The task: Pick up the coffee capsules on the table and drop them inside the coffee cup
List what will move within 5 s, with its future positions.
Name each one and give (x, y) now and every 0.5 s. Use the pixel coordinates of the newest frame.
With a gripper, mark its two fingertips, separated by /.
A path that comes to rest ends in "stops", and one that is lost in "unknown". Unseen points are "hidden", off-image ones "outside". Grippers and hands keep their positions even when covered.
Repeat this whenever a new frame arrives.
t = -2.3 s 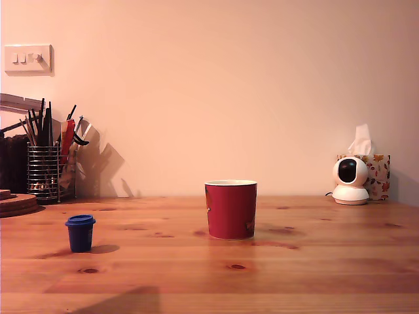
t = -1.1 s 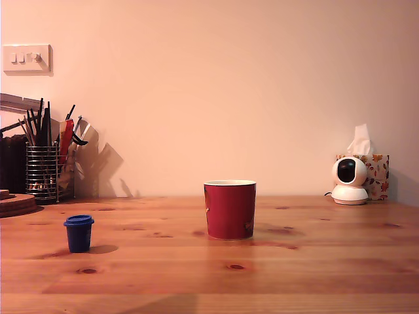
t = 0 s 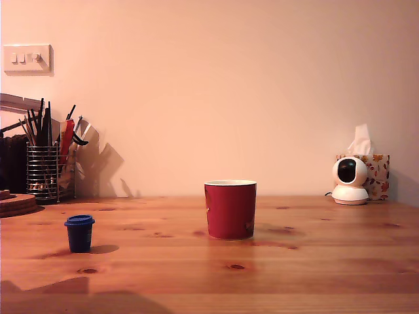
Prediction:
blue coffee capsule: (79, 233) (79, 233) (79, 233) (79, 233) (79, 233) (79, 233) (79, 233) (79, 233) (89, 233) stops
gripper: (4, 183)/(4, 183) outside/(2, 198) outside/(6, 199) outside/(8, 209) (6, 223)/(25, 229) (16, 240)/(35, 247) (36, 234)/(54, 239) (49, 234)/(66, 239) (61, 237)/(77, 241) (62, 245)/(77, 250) (64, 244)/(78, 250)

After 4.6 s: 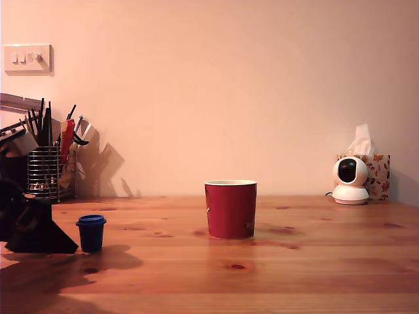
blue coffee capsule: (91, 233) (91, 233) (91, 233) (92, 233) (96, 230) (96, 230) (96, 230) (96, 229) (96, 227) (97, 225) (98, 208)
gripper: (62, 246)/(76, 251) (64, 244)/(78, 250) (70, 240)/(84, 247) (72, 235)/(86, 242) (84, 235)/(98, 242) (95, 233)/(108, 240) (99, 226)/(113, 232) (96, 237)/(109, 243) (99, 241)/(105, 244) (100, 238)/(106, 240) (104, 206)/(111, 208)

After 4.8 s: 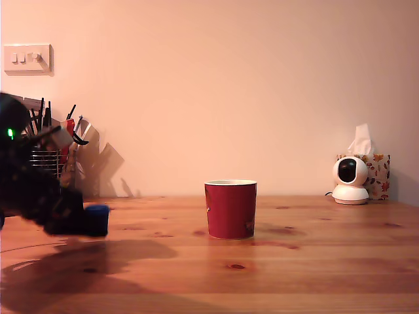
blue coffee capsule: (97, 220) (100, 196) (106, 181) (118, 180) (125, 173) (133, 165) (148, 142) (153, 142) (164, 141) (175, 140) (178, 146)
gripper: (100, 233)/(107, 236) (102, 200)/(109, 201) (110, 192)/(116, 193) (125, 190)/(131, 190) (126, 185)/(133, 185) (136, 178)/(143, 177) (148, 155)/(156, 153) (152, 155)/(160, 154) (165, 142)/(173, 141) (175, 149)/(183, 147) (178, 162)/(186, 160)

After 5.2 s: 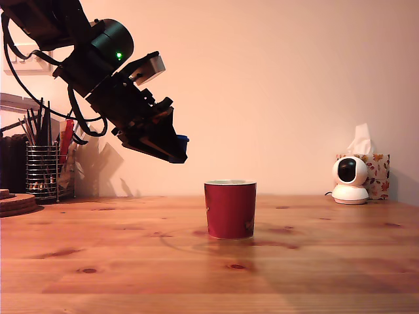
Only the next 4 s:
blue coffee capsule: (178, 149) (183, 152) (188, 153) (195, 150) (203, 157) (213, 158) (222, 154) (222, 156) hidden
gripper: (178, 161)/(186, 159) (182, 157)/(190, 155) (189, 165)/(197, 163) (195, 163)/(203, 161) (204, 162)/(211, 160) (221, 166)/(229, 164) (225, 167)/(233, 164) (225, 167)/(233, 165) (218, 171)/(235, 166)

